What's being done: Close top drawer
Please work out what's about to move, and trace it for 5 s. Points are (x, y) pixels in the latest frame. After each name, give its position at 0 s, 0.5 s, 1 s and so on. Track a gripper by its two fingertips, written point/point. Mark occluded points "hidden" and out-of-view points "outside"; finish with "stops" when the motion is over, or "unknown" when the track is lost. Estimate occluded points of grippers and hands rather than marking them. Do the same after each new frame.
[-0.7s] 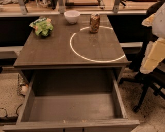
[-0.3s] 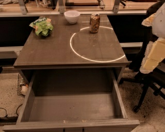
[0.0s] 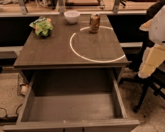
grey top drawer: (73, 102) (73, 102) (73, 102) (73, 102) (73, 102) (73, 102) (73, 102) (73, 102) (73, 101) (73, 97) (73, 90)
robot gripper: (140, 28)/(141, 77) (135, 47)/(140, 96) (135, 71)/(140, 108) (135, 96)/(139, 116) (133, 117)/(138, 125) (130, 130)/(136, 131) (124, 130)/(129, 131) (118, 130)/(122, 131) (114, 127)/(115, 131) (110, 122)/(110, 131) (109, 116)/(110, 128)

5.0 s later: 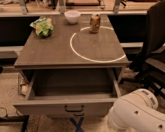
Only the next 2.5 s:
grey top drawer: (73, 90) (73, 86) (73, 83) (73, 81) (73, 79) (73, 78)
robot gripper: (109, 116)/(110, 128) (101, 102)/(102, 113) (96, 95)/(98, 104) (94, 90)/(96, 99) (92, 85)/(94, 94) (91, 82)/(93, 91)

